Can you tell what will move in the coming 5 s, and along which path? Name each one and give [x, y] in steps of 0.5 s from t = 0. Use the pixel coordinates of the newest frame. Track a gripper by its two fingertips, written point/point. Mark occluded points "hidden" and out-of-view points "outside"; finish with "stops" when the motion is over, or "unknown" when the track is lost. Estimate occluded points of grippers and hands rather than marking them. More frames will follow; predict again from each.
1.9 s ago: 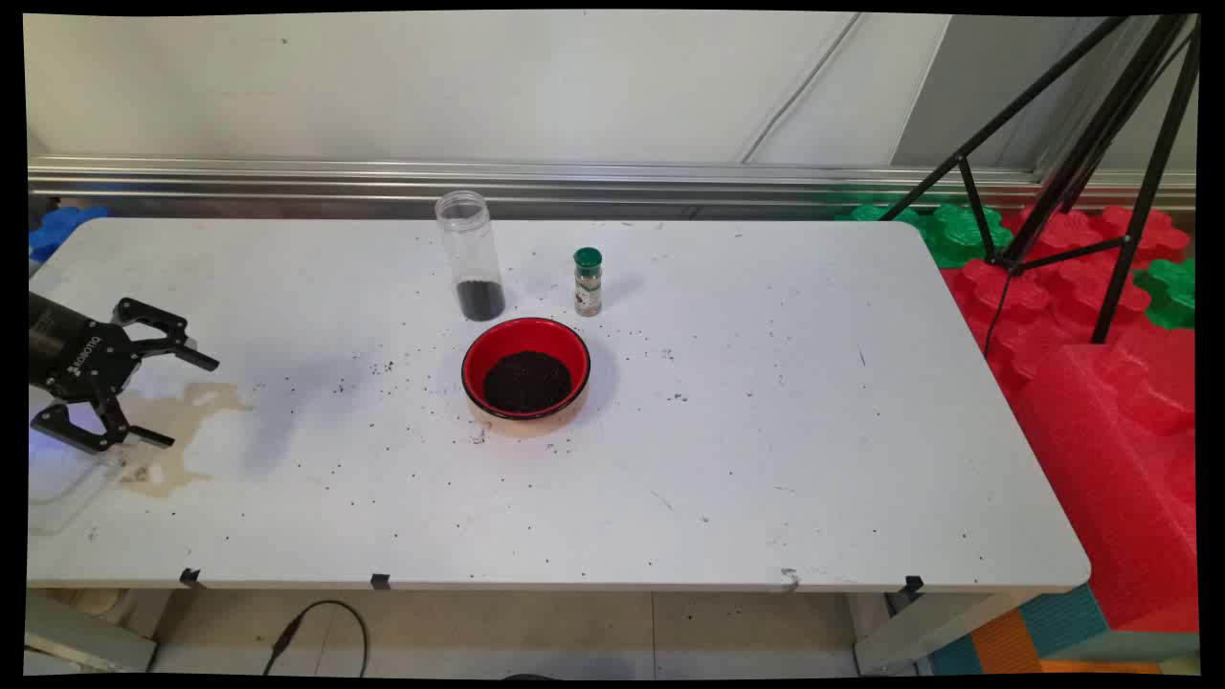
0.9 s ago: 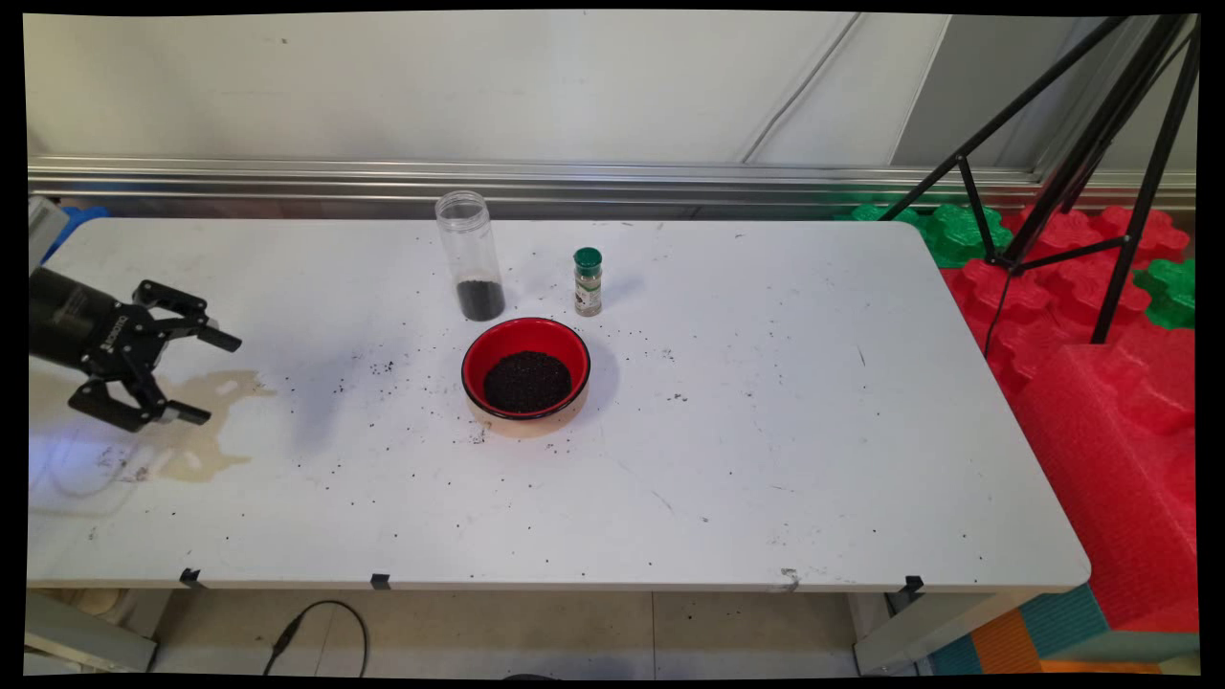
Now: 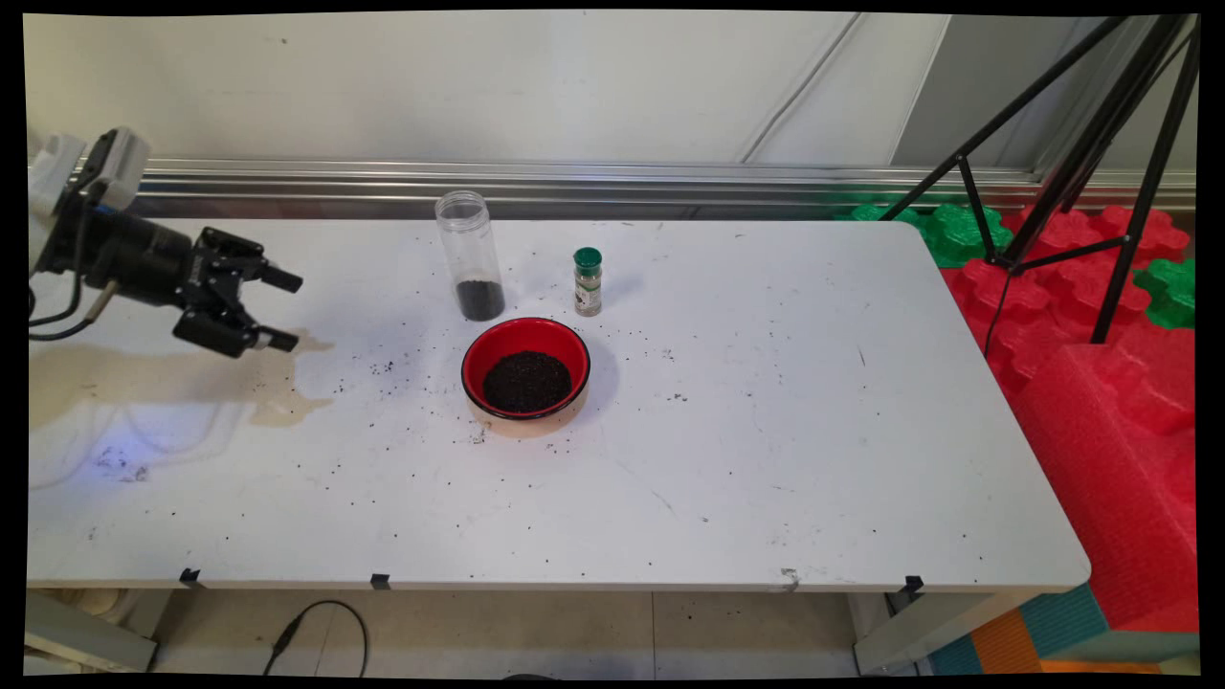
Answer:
black two-finger gripper: [295, 344]/[300, 285] [343, 309]/[339, 257] [383, 285]/[373, 237] [413, 277]/[403, 231] [440, 274]/[429, 228] [460, 274]/[448, 228] [475, 279]/[467, 230] [484, 283]/[480, 233] [490, 285]/[488, 235] [495, 280]/[497, 244] [500, 279]/[502, 247]

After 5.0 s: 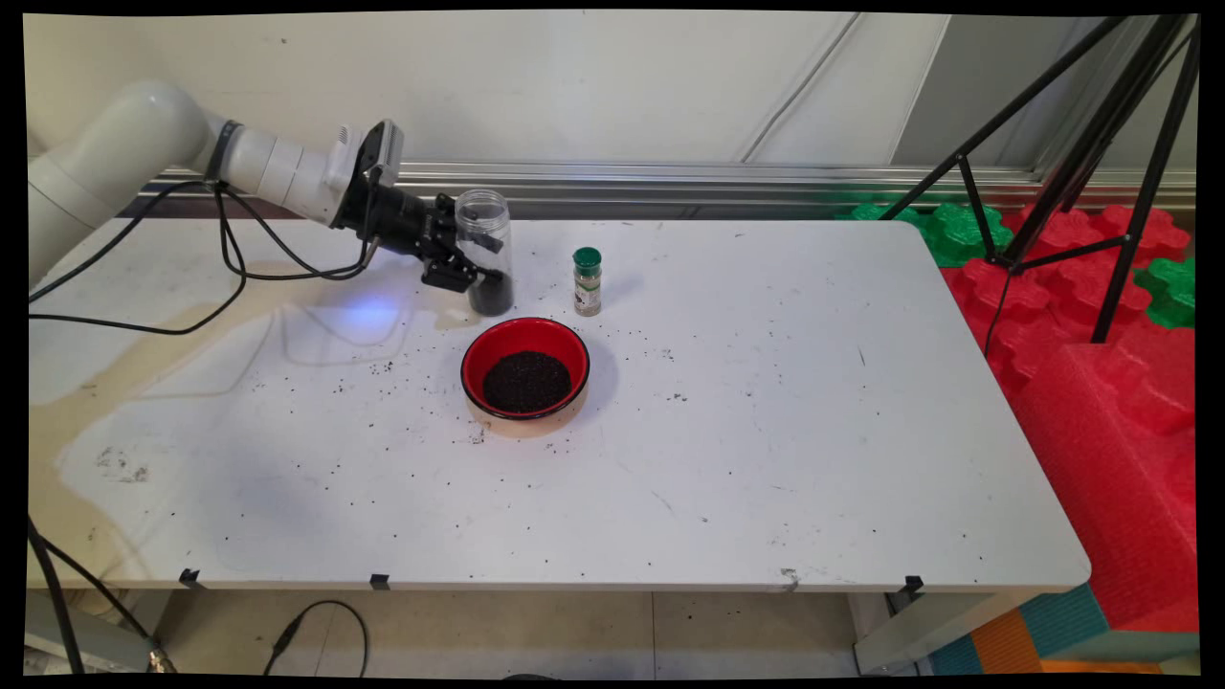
clear plastic bottle with dark grains: [486, 253] [492, 244] [497, 233] [502, 225] [507, 221] [509, 225] [509, 231] [513, 238] [517, 245] stops
black two-finger gripper: [500, 279]/[502, 247] [505, 270]/[509, 238] [513, 260]/[515, 225] [520, 252]/[521, 215] [526, 247]/[526, 209] [528, 254]/[526, 210] [530, 260]/[528, 216] [533, 263]/[535, 220] [535, 265]/[542, 225] [538, 262]/[546, 226] [541, 256]/[550, 226]

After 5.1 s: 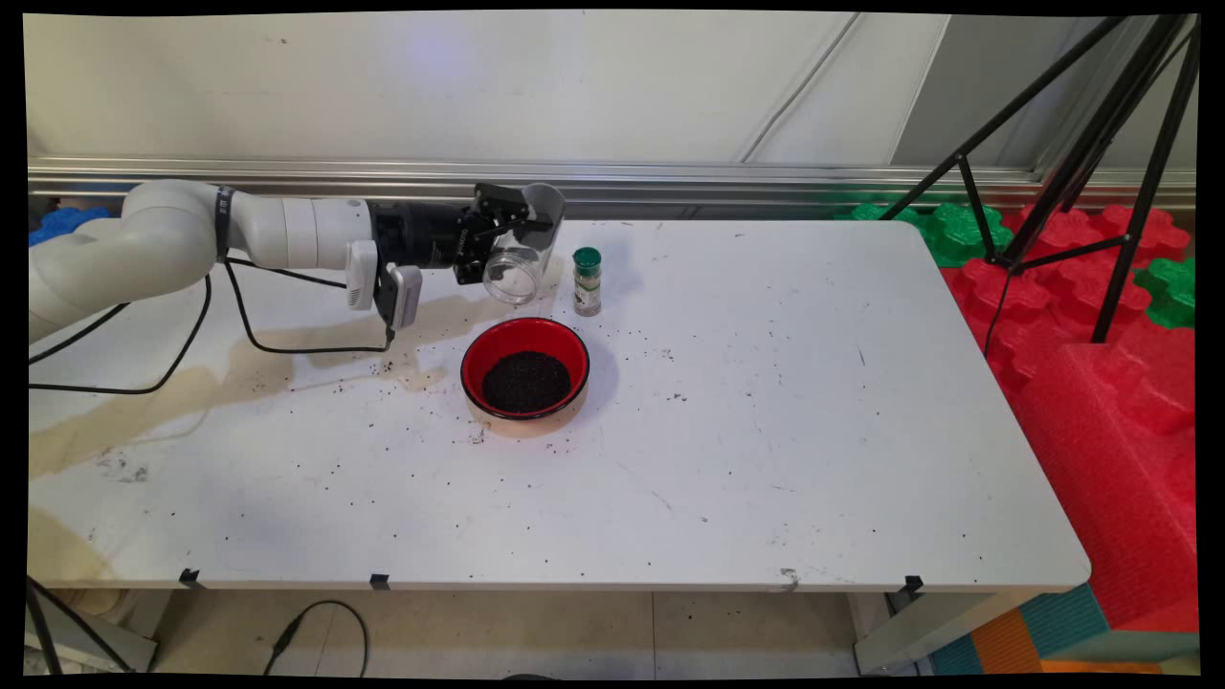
black two-finger gripper: [542, 255]/[551, 226] [545, 250]/[556, 226] [548, 246]/[559, 227] [551, 242]/[563, 228] [554, 237]/[565, 228] [556, 234]/[567, 228] stops

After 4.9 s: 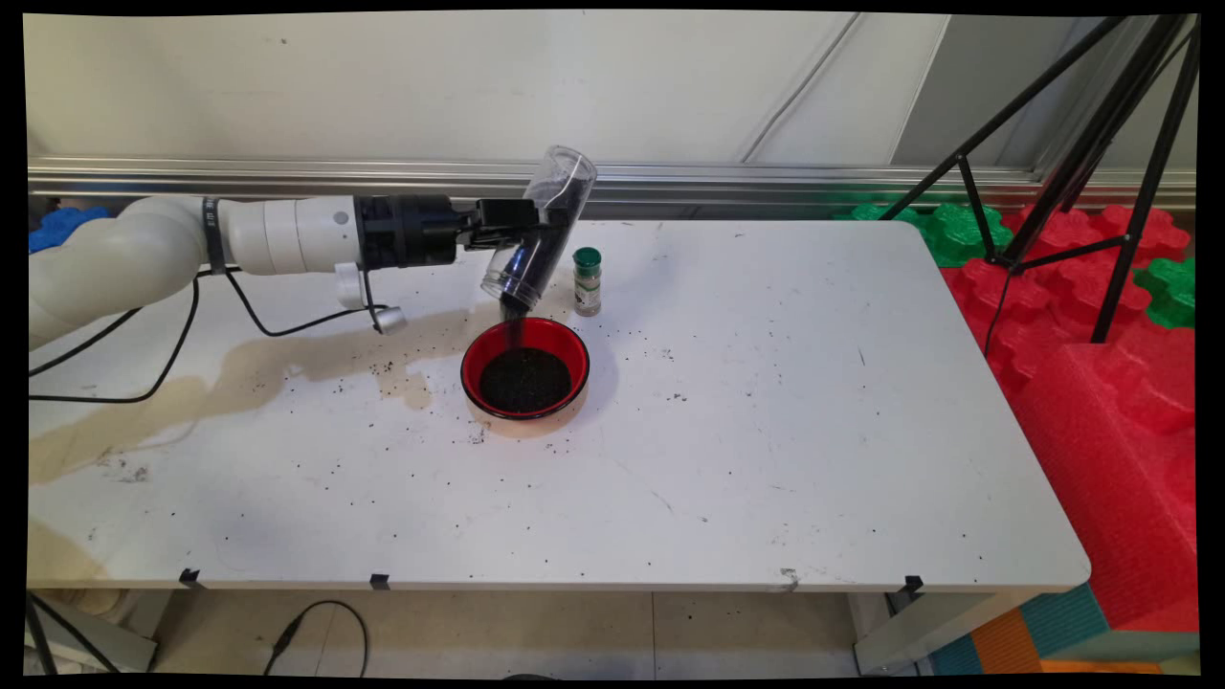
black two-finger gripper: [553, 228]/[565, 228] [553, 226]/[565, 228] [553, 226]/[567, 226] [557, 226]/[570, 226] [559, 224]/[572, 224] [561, 222]/[574, 224] [563, 218]/[576, 224] [563, 216]/[578, 226] [563, 214]/[578, 226] [563, 211]/[576, 226] [562, 203]/[574, 215]

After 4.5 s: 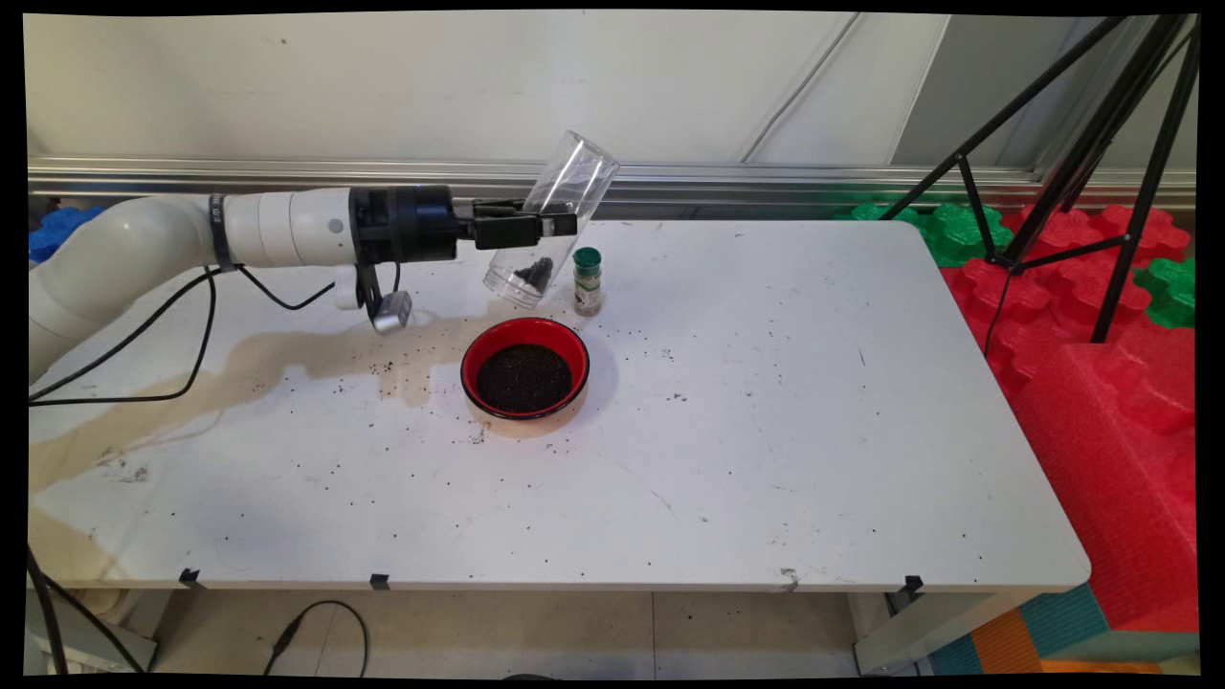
clear plastic bottle with dark grains: [551, 218] [549, 210] [547, 201] [544, 204] [543, 210] [542, 217] [542, 212] [537, 200] [532, 189] [530, 181] [529, 177]
black two-finger gripper: [563, 211]/[576, 226] [562, 202]/[574, 214] [561, 193]/[572, 203] [557, 196]/[568, 206] [555, 202]/[567, 213] [555, 210]/[566, 220] [553, 207]/[565, 212] [551, 200]/[561, 193] [548, 194]/[558, 174] [547, 191]/[557, 159] [547, 193]/[557, 150]

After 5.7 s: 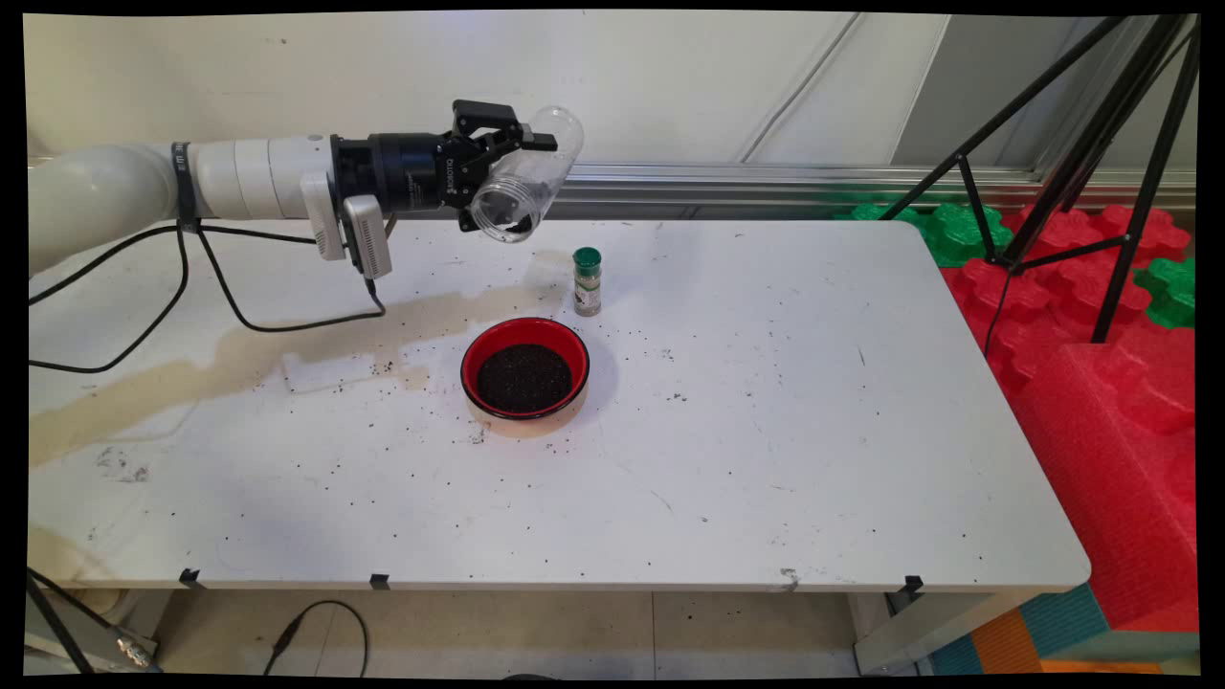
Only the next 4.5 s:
clear plastic bottle with dark grains: [528, 174] [525, 172] [522, 167] [518, 157] [512, 147] [503, 141] [490, 141] [478, 156] [478, 194] [485, 232]
black two-finger gripper: [545, 193]/[555, 142] [543, 193]/[552, 141] [542, 192]/[548, 138] [543, 188]/[544, 133] [541, 183]/[539, 130] [534, 177]/[527, 128] [521, 175]/[513, 133] [506, 187]/[499, 151] [502, 221]/[497, 190] [505, 254]/[499, 225]

